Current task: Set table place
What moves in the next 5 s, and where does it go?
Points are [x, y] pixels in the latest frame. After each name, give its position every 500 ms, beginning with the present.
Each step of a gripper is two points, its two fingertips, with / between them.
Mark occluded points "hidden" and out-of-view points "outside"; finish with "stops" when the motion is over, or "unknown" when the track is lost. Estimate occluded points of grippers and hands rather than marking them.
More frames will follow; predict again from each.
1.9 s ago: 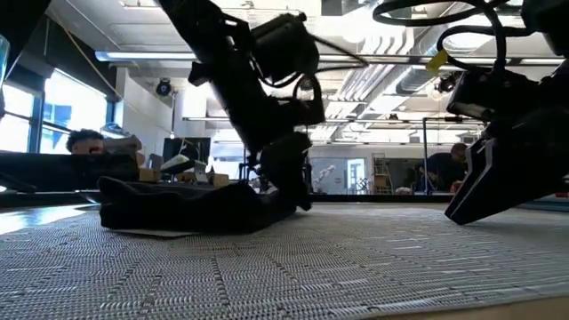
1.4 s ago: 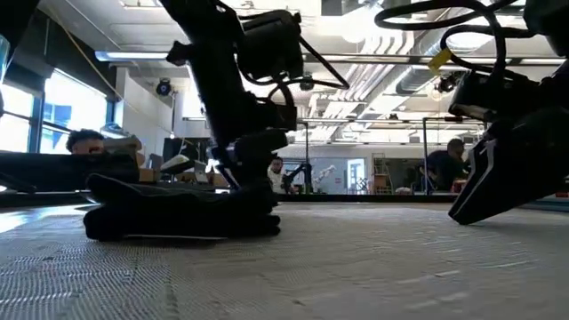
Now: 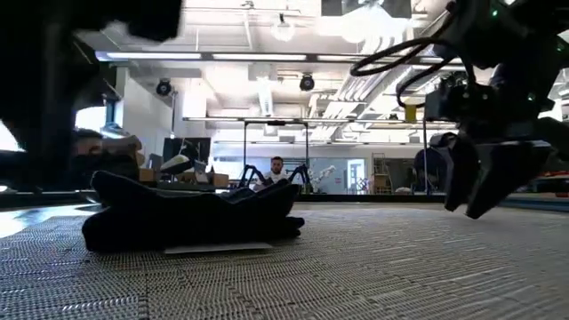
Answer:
folded dark cloth napkin: [188, 216] [175, 214] [166, 212] [165, 212] [165, 212] [145, 214] [121, 216] [106, 217] [96, 218] [90, 221] [84, 223]
left gripper: [36, 190]/[47, 186] [22, 228]/[44, 220] [48, 156]/[66, 156] [187, 175]/[193, 173] [261, 155]/[266, 152] [251, 189]/[256, 184] [238, 223]/[241, 217] [270, 187]/[275, 184] [256, 184]/[261, 182] [211, 203]/[217, 200] [165, 222]/[172, 219]
right gripper: [450, 211]/[472, 219] [490, 218]/[515, 222] [529, 202]/[560, 203] [494, 210]/[519, 215] [481, 218]/[504, 223] stops

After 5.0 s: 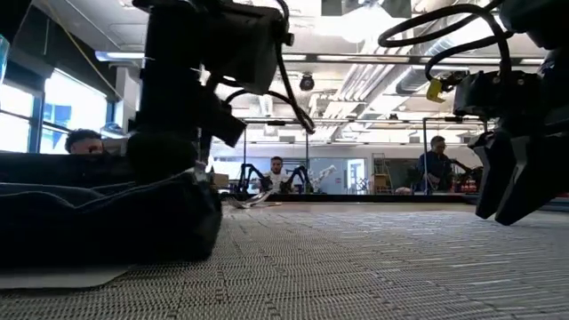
folded dark cloth napkin: [84, 223] [82, 224] [82, 224] [82, 224] [75, 226] [71, 227] [75, 226] [81, 224] [85, 221] [92, 217] [96, 214]
left gripper: [165, 222]/[172, 219] [151, 188]/[156, 185] [258, 136]/[251, 133] [239, 213]/[229, 209] [232, 199]/[224, 195] [136, 163]/[144, 159] [28, 207]/[36, 200] [0, 243]/[0, 234] [0, 238]/[0, 230] [0, 229]/[0, 222] [41, 184]/[39, 178]
right gripper: [482, 219]/[504, 225] [482, 219]/[504, 225] [470, 215]/[492, 220] [472, 216]/[496, 221] [475, 217]/[500, 223] [483, 217]/[515, 220] [490, 219]/[526, 223] [492, 221]/[525, 226] [500, 219]/[526, 223] [538, 210]/[553, 214] [539, 195]/[546, 198]

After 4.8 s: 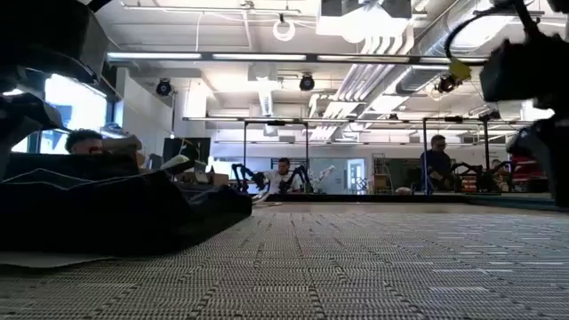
metal fork: [259, 202] [259, 202] [259, 202] [259, 202] [259, 202] [264, 202] [272, 184] [245, 132] [173, 73] [129, 149] [159, 189]
left gripper: [0, 224]/[0, 218] [102, 123]/[98, 118] [207, 92]/[196, 90] [270, 161]/[253, 161] [266, 200]/[250, 200] [266, 205]/[255, 205] [269, 189]/[265, 188] [246, 136]/[240, 135] [182, 78]/[170, 76] [155, 144]/[143, 144] [176, 191]/[166, 193]
right gripper: [561, 204]/[567, 208] [505, 181]/[512, 184] [459, 170]/[466, 173] [446, 191]/[454, 196] [453, 213]/[466, 223] [452, 213]/[465, 223] [459, 215]/[474, 224] [485, 218]/[508, 224] [524, 216]/[559, 220] [546, 214]/[567, 217] [539, 204]/[567, 207]

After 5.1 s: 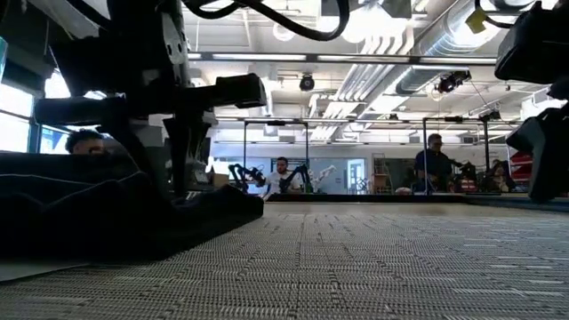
metal fork: [164, 197] [167, 198] [169, 198] hidden [180, 200] stops
metal spoon: [250, 201] [250, 201] [250, 201] [250, 201] [250, 201] [250, 201] [250, 201] [262, 187] [281, 163] [401, 128] [506, 103]
left gripper: [180, 201]/[171, 203] [206, 176]/[203, 174] [231, 150]/[235, 145] [211, 204]/[218, 198] [236, 158]/[242, 153] [252, 128]/[248, 126] [243, 177]/[234, 176] [252, 188]/[245, 187] [273, 163]/[269, 161] [389, 113]/[384, 116] [496, 84]/[489, 91]
right gripper: [538, 202]/[567, 204] [510, 195]/[544, 197] [482, 188]/[519, 189] [472, 182]/[508, 186] [455, 180]/[486, 183] [440, 180]/[459, 183] [432, 180]/[445, 184] [444, 177]/[457, 181] [468, 172]/[480, 175] [484, 115]/[505, 116] [498, 73]/[525, 75]

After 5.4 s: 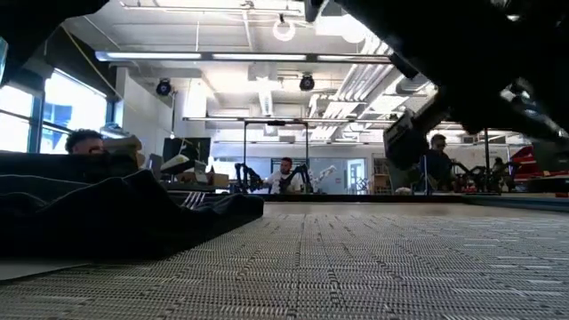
folded dark cloth napkin: [91, 218] [91, 218] [91, 218] [91, 218] [104, 217] [121, 215] [137, 214] [147, 213] [155, 213] [163, 212] [155, 212]
metal fork: [180, 200] [180, 200] [180, 200] [180, 200] [190, 200] [202, 200] [214, 200] [220, 200] [225, 200] stops
metal spoon: [537, 114] [549, 178] [549, 208] [549, 214] hidden hidden hidden hidden hidden hidden hidden
left gripper: [551, 124]/[543, 134] [566, 180]/[551, 188] [489, 183]/[468, 184] [421, 228]/[399, 224] [412, 239]/[391, 234] [418, 239]/[397, 233] [424, 239]/[402, 233] [426, 239]/[405, 232] [428, 239]/[406, 232] [429, 238]/[407, 231] [416, 220]/[398, 214]
right gripper: [502, 93]/[529, 96] [498, 89]/[525, 91] [490, 78]/[516, 83] [505, 166]/[526, 171] [525, 198]/[540, 204] [545, 210]/[553, 216] [565, 222]/[566, 228] [567, 224]/[567, 230] [567, 224]/[567, 230] [567, 224]/[567, 230] [567, 219]/[567, 225]

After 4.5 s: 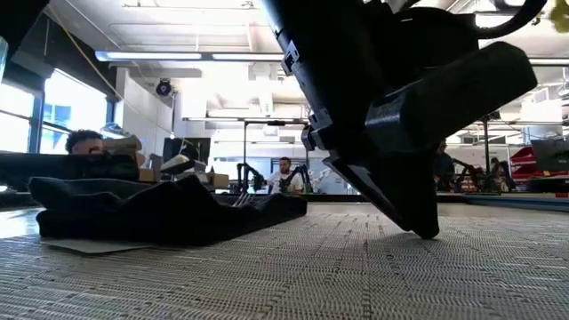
folded dark cloth napkin: [163, 212] [155, 212] [148, 211] [146, 211] [136, 212] [147, 209] [154, 207] [154, 207] [154, 207] [160, 207] [161, 206]
gray woven placemat: [293, 267] [292, 267] [290, 267] [289, 266] [286, 265] [291, 261] [293, 259] [293, 259] [293, 259] [296, 247] [297, 241]
metal fork: [229, 200] [225, 199] [221, 198] [220, 198] [212, 199] [212, 197] [212, 196] [212, 196] [212, 196] [212, 196] hidden
metal spoon: hidden hidden hidden hidden hidden hidden [551, 209] [551, 209] [551, 209] [535, 209] [510, 208]
left gripper: [429, 238]/[407, 231] [416, 220]/[398, 214] [403, 201]/[389, 197] [393, 206]/[381, 203] [346, 234]/[340, 232] [337, 225]/[332, 223] [312, 187]/[306, 186] [264, 107]/[256, 107] [236, 138]/[228, 138] [225, 187]/[218, 186] [217, 208]/[211, 207]
right gripper: [567, 224]/[567, 230] [567, 219]/[567, 225] [565, 214]/[567, 220] [562, 216]/[564, 221] [528, 223]/[538, 227] [492, 209]/[500, 212] [465, 178]/[472, 181] [450, 122]/[457, 126] [434, 190]/[441, 194] [419, 217]/[426, 222] [393, 213]/[399, 218]

